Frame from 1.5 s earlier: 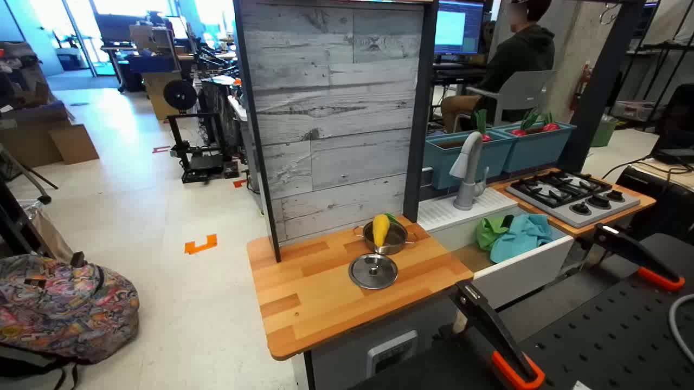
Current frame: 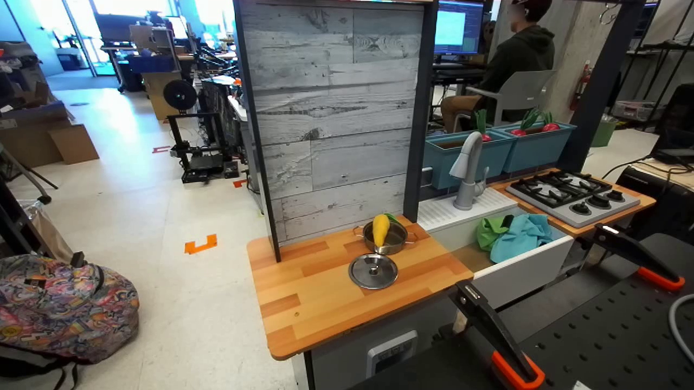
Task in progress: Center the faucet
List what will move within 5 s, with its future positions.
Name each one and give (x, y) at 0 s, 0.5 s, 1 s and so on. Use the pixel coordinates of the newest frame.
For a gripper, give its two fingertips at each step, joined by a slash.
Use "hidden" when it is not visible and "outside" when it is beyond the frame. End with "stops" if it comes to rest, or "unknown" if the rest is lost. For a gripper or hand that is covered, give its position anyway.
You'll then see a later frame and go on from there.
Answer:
gripper: outside outside (566, 43)/(504, 31) (533, 80)/(480, 69) (523, 113)/(477, 103) (504, 138)/(463, 128) (491, 151)/(454, 142) (475, 156)/(461, 153) (474, 157)/(464, 155) (485, 159)/(475, 158) (502, 159)/(493, 159)

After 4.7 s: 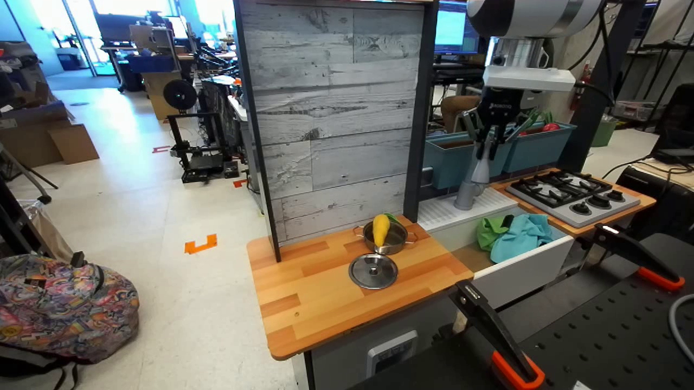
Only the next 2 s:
gripper: (491, 159)/(481, 158) (505, 159)/(495, 160) (523, 157)/(501, 160) (562, 161)/(526, 169) (581, 146)/(545, 154)

